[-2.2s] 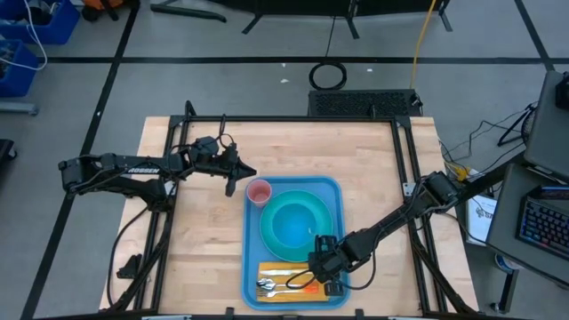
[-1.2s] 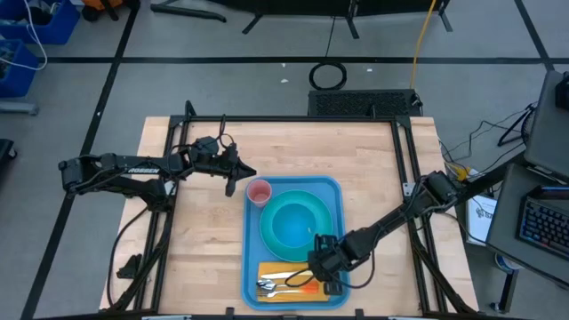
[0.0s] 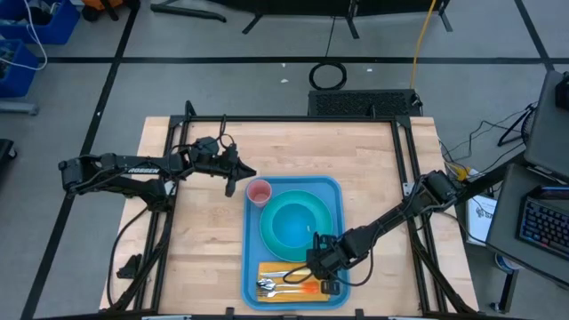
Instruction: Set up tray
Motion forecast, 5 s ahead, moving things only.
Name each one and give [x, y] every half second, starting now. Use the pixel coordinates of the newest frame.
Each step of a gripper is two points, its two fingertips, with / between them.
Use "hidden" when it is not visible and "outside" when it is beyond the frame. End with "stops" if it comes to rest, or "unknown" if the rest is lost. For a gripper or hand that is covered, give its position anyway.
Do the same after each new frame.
robot's left gripper: [256, 173]/[256, 175] [256, 173]/[256, 175] [256, 173]/[256, 175] [256, 173]/[256, 175] [256, 173]/[256, 175] [258, 168]/[258, 170] [248, 172]/[248, 174] [238, 178]/[238, 179] [231, 179]/[231, 181] stops
robot's right gripper: [319, 275]/[319, 269] [318, 274]/[318, 268] [317, 273]/[318, 267] [305, 279]/[305, 273] [298, 285]/[298, 284] [300, 271]/[300, 271] [336, 235]/[336, 235] [362, 206]/[362, 206] [364, 201]/[364, 201] [359, 202]/[359, 202] [359, 201]/[359, 201]

